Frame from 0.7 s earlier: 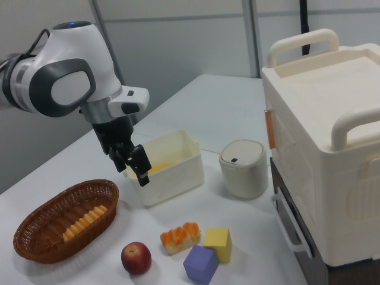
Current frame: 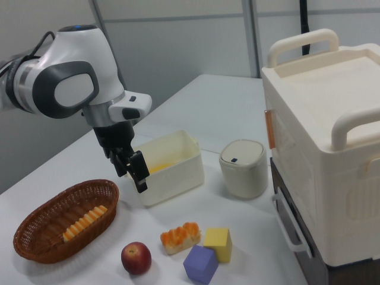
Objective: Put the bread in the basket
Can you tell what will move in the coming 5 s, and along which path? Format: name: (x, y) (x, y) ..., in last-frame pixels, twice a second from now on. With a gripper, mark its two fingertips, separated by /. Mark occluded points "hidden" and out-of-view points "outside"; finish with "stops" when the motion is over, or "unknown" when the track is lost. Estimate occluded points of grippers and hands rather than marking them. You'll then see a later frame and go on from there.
orange-topped bread roll: (180, 238) (180, 238) (181, 238) (183, 238) (184, 238) (185, 237) (179, 235) (149, 222) (118, 208) (90, 200) (69, 212)
gripper: (143, 190)/(124, 176) (145, 201)/(136, 182) (168, 229)/(159, 210) (185, 251)/(176, 231) (190, 249)/(180, 229) (188, 247)/(179, 226) (189, 249)/(181, 230) (185, 241)/(180, 232) (147, 213)/(140, 205) (92, 202)/(82, 197) (63, 195)/(44, 191)

